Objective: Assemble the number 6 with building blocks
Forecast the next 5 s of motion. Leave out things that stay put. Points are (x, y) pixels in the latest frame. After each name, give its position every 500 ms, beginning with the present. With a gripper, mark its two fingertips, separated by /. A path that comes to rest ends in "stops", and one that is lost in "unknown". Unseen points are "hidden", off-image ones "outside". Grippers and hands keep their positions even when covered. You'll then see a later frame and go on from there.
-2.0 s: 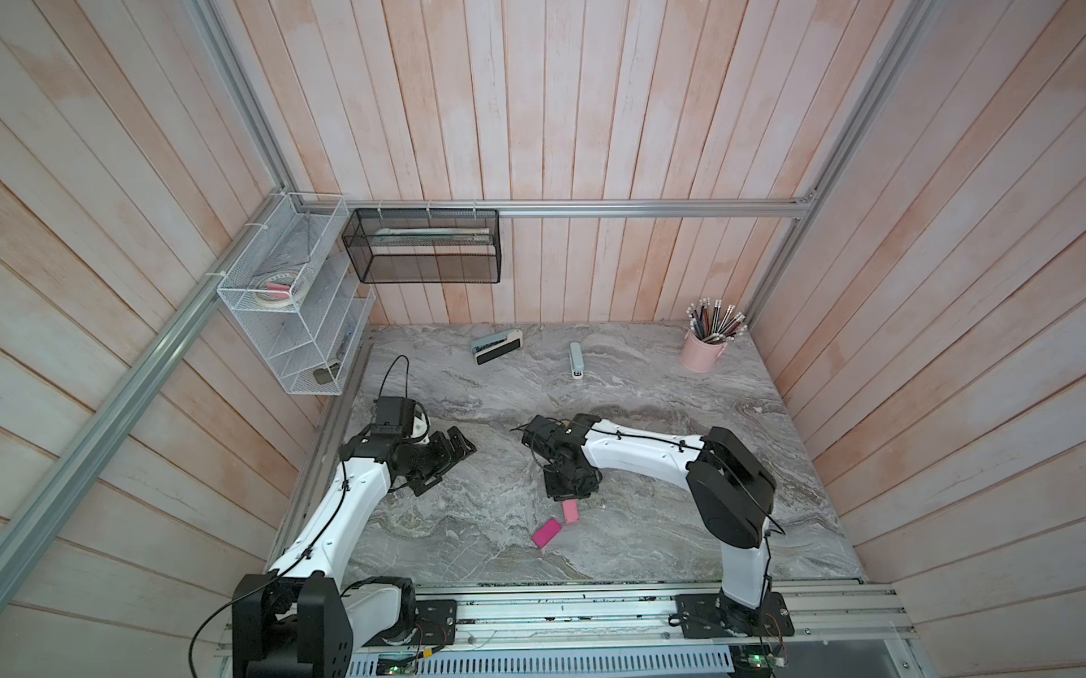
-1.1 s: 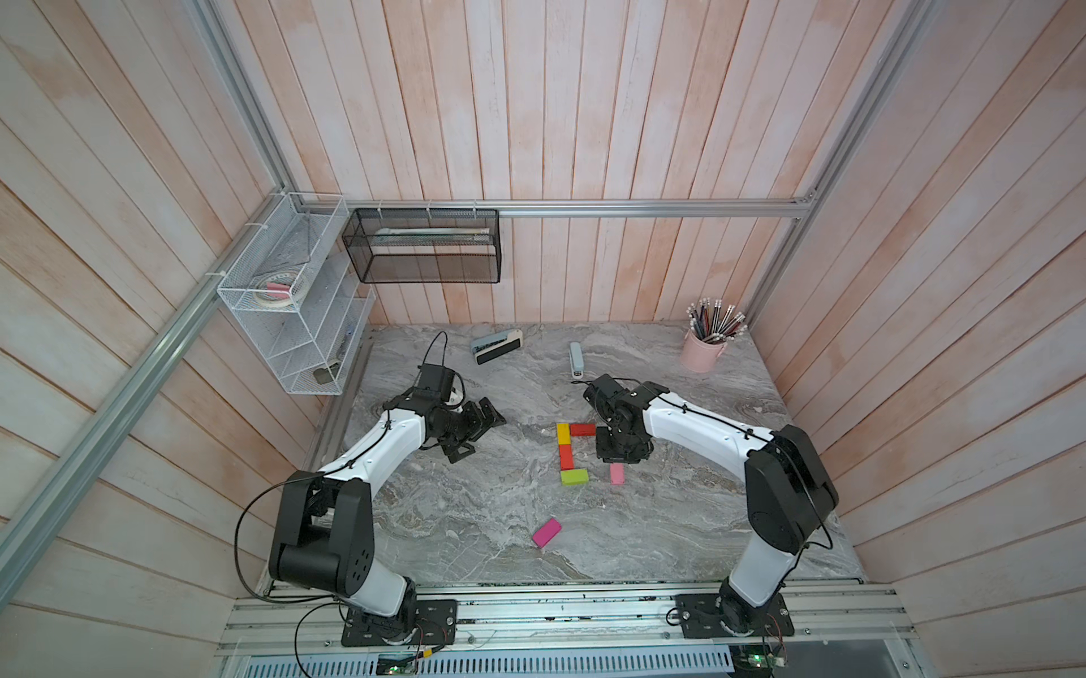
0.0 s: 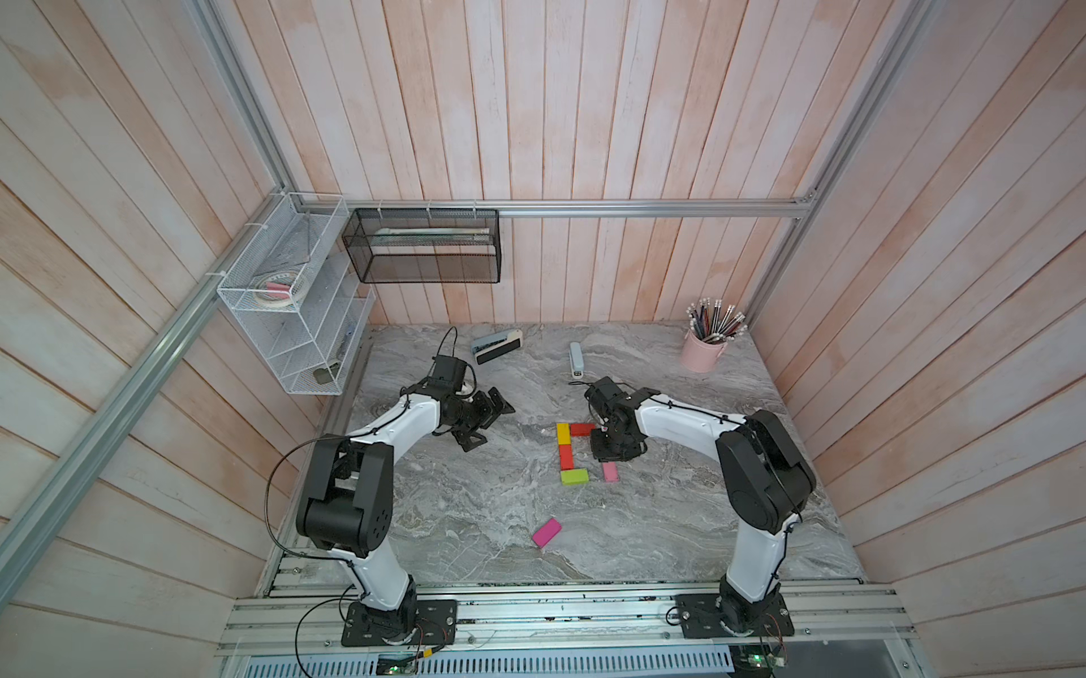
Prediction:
robot's left gripper: (488, 438)/(514, 410) (488, 438)/(514, 410) (488, 438)/(514, 410) (488, 437)/(514, 410) (488, 437)/(515, 410) (487, 441)/(514, 414) (486, 445)/(513, 418) (486, 447)/(513, 420) (485, 450)/(512, 423) (484, 455)/(512, 428) (483, 471)/(510, 443)
robot's right gripper: (600, 458)/(611, 457) (592, 455)/(603, 455) (587, 454)/(598, 454) (583, 455)/(594, 455) (582, 457)/(593, 456) (582, 457)/(593, 457) (582, 458)/(594, 457) (577, 459)/(597, 457) (586, 458)/(608, 459) (590, 457)/(615, 458) (557, 502)/(582, 492)

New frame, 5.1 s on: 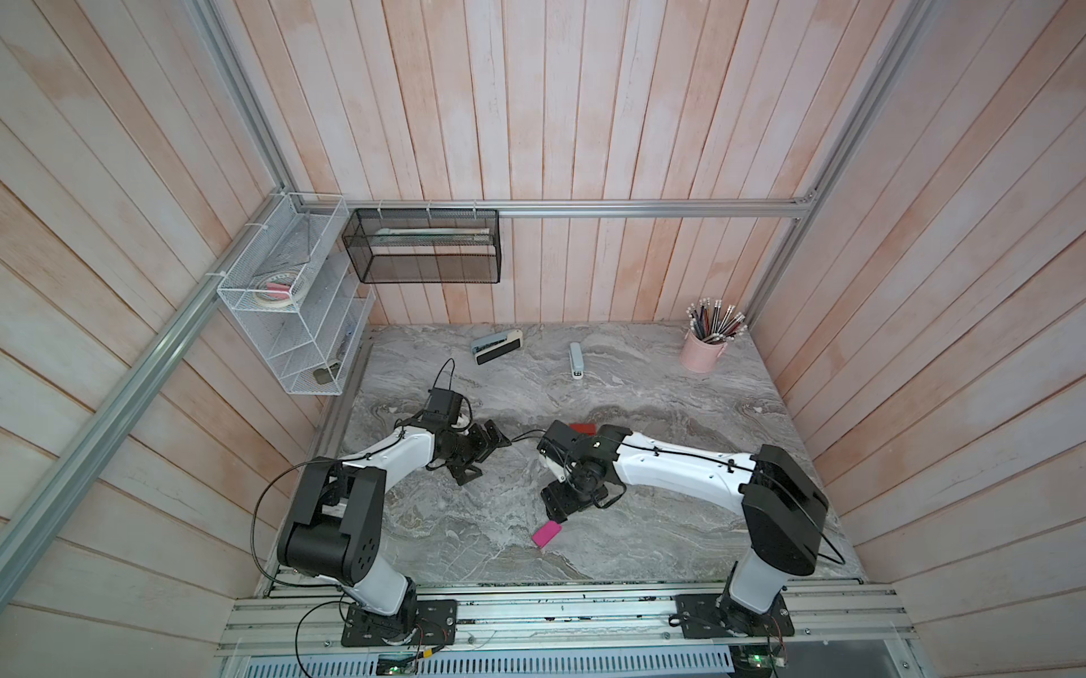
magenta block: (546, 532) hidden hidden hidden (549, 530) (562, 501) (583, 452) (590, 442) (591, 446) stops
robot's right gripper: (549, 516)/(577, 502) (534, 538)/(561, 511) (535, 544)/(561, 516) (532, 546)/(558, 518) (536, 540)/(556, 520) (546, 504)/(570, 491) (571, 441)/(598, 438) (576, 441)/(602, 440) (577, 442)/(604, 442) stops

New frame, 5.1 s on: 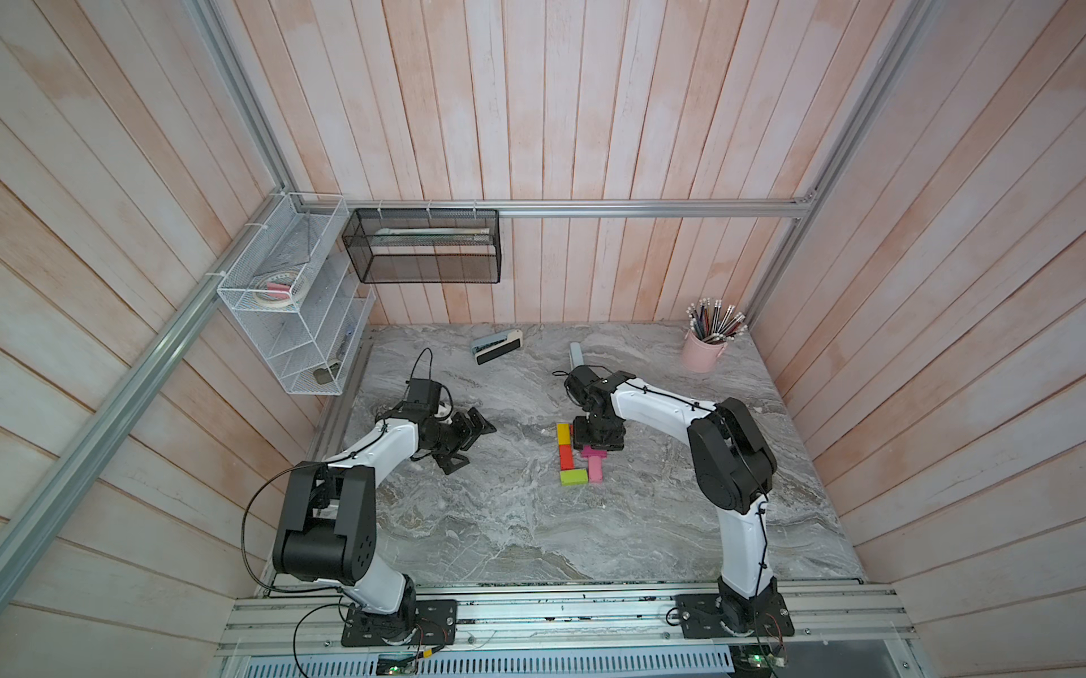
robot's right gripper: (580, 448)/(606, 449) (576, 451)/(607, 452) (576, 440)/(610, 444) (601, 434)/(634, 450) (590, 429)/(619, 450) (583, 428)/(609, 449) (578, 424)/(603, 446) (574, 426)/(598, 448) (581, 426)/(607, 448) (578, 439)/(606, 460) (575, 438)/(601, 461)

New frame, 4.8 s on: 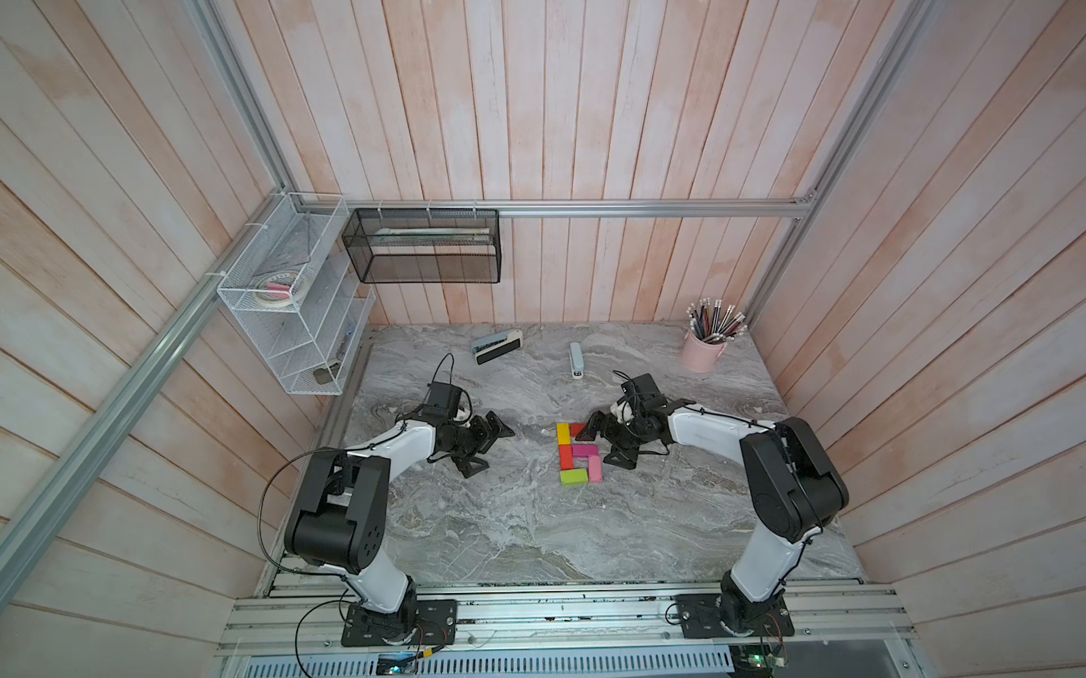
robot's left gripper: (490, 464)/(514, 434) (489, 464)/(513, 434) (489, 465)/(513, 435) (490, 466)/(515, 437) (512, 488)/(537, 456) (531, 483)/(553, 450) (538, 456)/(561, 425) (534, 461)/(558, 430) (533, 465)/(556, 435) (531, 463)/(555, 434) (531, 442)/(555, 414)
robot's right gripper: (577, 439)/(603, 461) (574, 439)/(600, 462) (574, 440)/(599, 462) (577, 439)/(603, 460) (585, 447)/(611, 471) (600, 429)/(623, 454) (590, 406)/(612, 429) (581, 404)/(600, 426) (573, 404)/(591, 427) (591, 403)/(612, 425) (595, 412)/(617, 434)

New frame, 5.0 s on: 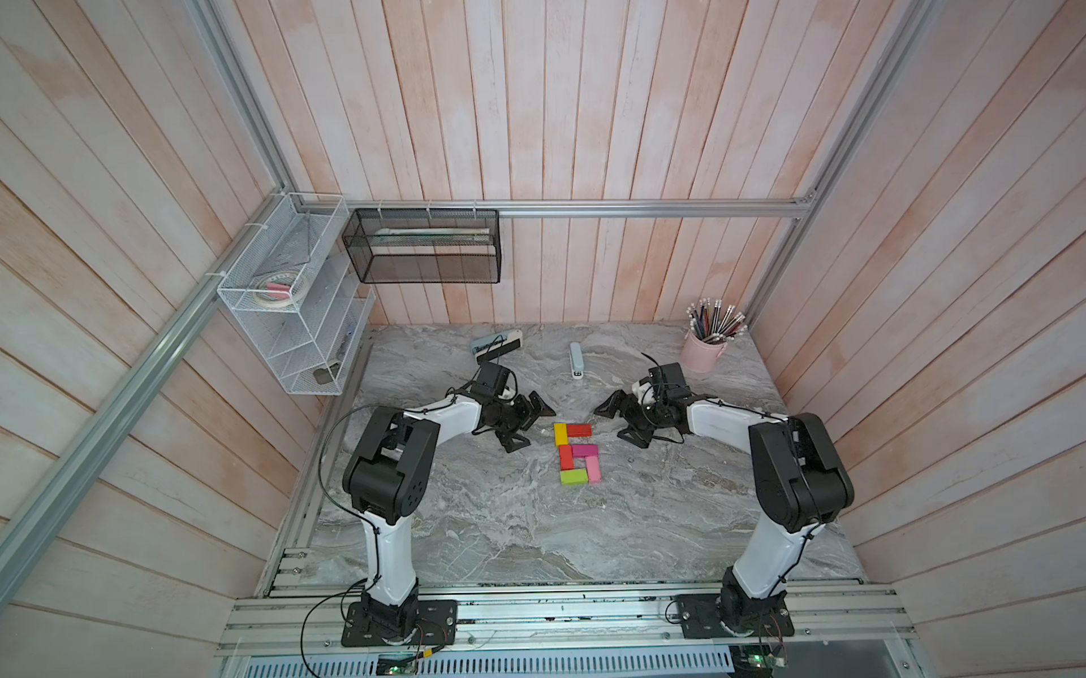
robot's left gripper: (531, 442)/(555, 414) (543, 438)/(567, 412) (551, 433)/(574, 407) (554, 432)/(577, 406) (556, 432)/(579, 406) (533, 450)/(557, 422) (539, 482)/(563, 451) (556, 489)/(579, 457) (564, 490)/(586, 457) stops
robot's right gripper: (595, 412)/(617, 434) (596, 417)/(618, 439) (596, 418)/(618, 441) (595, 419)/(617, 441) (595, 419)/(617, 441) (599, 431)/(621, 453) (602, 436)/(625, 458) (607, 437)/(630, 459) stops

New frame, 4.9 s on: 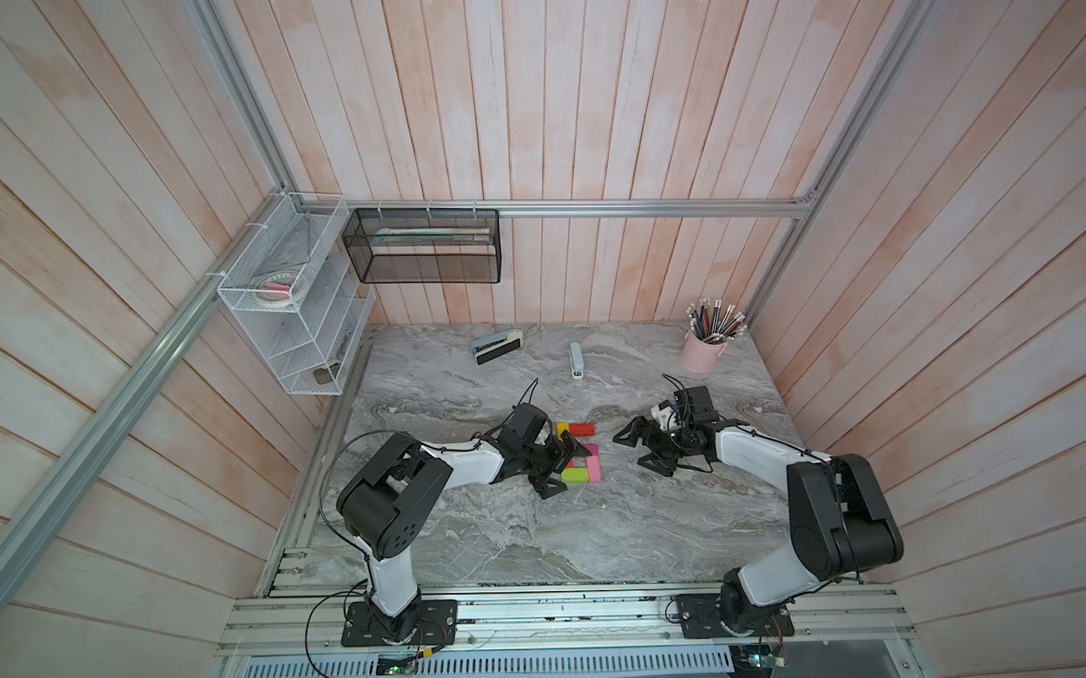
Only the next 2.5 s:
robot's left gripper: (567, 486)/(590, 454) (519, 464)/(552, 439) (382, 423)/(426, 411) (382, 425)/(425, 414) (389, 416)/(431, 408) (389, 415)/(431, 407)
robot's right gripper: (615, 439)/(638, 462) (643, 409)/(673, 427) (699, 411)/(741, 422) (704, 421)/(748, 432) (706, 408)/(749, 420) (705, 409)/(749, 420)

